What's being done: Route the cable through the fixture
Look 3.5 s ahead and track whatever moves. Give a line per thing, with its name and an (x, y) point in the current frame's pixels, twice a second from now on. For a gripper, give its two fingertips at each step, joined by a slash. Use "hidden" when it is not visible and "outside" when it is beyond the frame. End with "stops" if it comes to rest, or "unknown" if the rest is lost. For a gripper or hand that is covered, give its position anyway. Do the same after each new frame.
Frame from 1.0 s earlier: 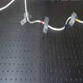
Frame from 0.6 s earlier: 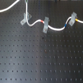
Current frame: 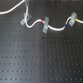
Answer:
white cable with colored bands: (39, 20) (39, 20) (40, 20) (40, 20) (40, 20) (41, 20) stops
robot gripper: (26, 7)/(28, 7) (26, 9)/(28, 8) (26, 9)/(28, 8) (26, 9)/(28, 8) (25, 8)/(26, 8) (23, 8)/(24, 7) (23, 8)/(24, 8) (23, 9)/(24, 8)

